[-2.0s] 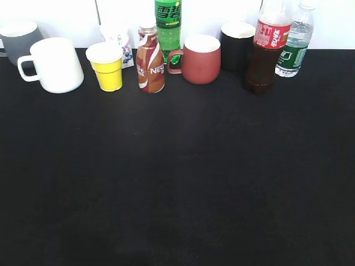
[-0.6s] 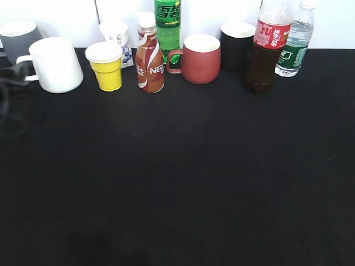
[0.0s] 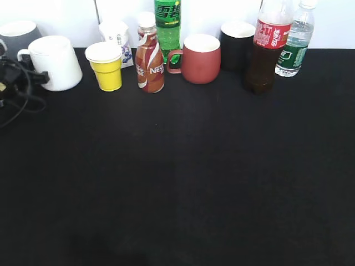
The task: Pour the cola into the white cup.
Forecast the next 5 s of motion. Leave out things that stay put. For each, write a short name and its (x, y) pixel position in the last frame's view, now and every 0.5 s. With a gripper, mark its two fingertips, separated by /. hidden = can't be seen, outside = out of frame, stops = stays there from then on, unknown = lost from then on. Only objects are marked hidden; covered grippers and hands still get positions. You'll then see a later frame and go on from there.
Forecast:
white mug: (54, 63) (53, 73) (59, 87) (76, 95) (94, 104) (104, 108) (104, 108) (106, 112) (110, 122) (112, 131) (114, 134)
cola bottle with red label: (269, 44) (269, 44) (269, 44) (269, 44) (269, 44) (269, 40) (261, 33) (234, 37) (196, 49) (178, 62) (177, 66)
robot's left gripper: (25, 63)/(33, 63) (17, 56)/(18, 56) (44, 70)/(46, 71) (86, 79)/(88, 80) (86, 79)/(87, 80) (86, 79)/(87, 80) (86, 79)/(87, 80) (86, 79)/(87, 80) (96, 90)/(98, 91) (97, 98)/(99, 99) (101, 102)/(102, 103)
robot's right gripper: outside outside outside (273, 71)/(302, 71) (248, 57)/(277, 57) (248, 56)/(267, 56) (250, 49)/(267, 47) (202, 42)/(217, 29) (187, 56)/(196, 34) (186, 59)/(191, 38) (189, 57)/(191, 36)

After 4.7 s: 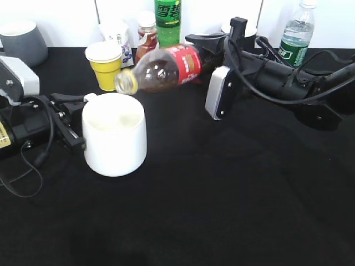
white mug: (114, 134) (114, 134) (114, 135) (114, 135) (114, 133) (34, 86) (47, 69) (53, 66) stops
cola bottle with red label: (177, 65) (176, 66) (176, 67) (178, 60) (193, 34) (211, 24) (213, 22) (215, 21) (264, 14) (279, 25) (278, 43)
robot's left gripper: (101, 103)/(102, 104) (101, 102)/(102, 103) (101, 103)/(102, 104) (101, 103)/(102, 104) (100, 102)/(101, 103) outside/(0, 73) (17, 53)/(19, 53) (22, 60)/(32, 60) outside (14, 45)/(31, 47) (14, 45)/(31, 47)
robot's right gripper: (187, 59)/(190, 38) (189, 56)/(192, 36) (190, 53)/(192, 33) (191, 51)/(193, 31) (183, 54)/(195, 35) (190, 39)/(204, 32) (191, 38)/(205, 31) (193, 36)/(207, 29) (227, 21)/(243, 18) (263, 53)/(279, 51) (256, 56)/(273, 54)

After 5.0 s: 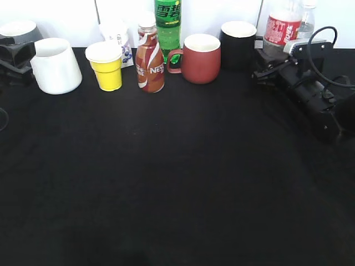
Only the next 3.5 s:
robot's left gripper: (14, 45)/(31, 47) (15, 49)/(32, 51) outside outside stops
robot's right gripper: (256, 56)/(273, 54) (258, 65)/(284, 61) (316, 117)/(350, 115) (346, 39)/outside outside stops

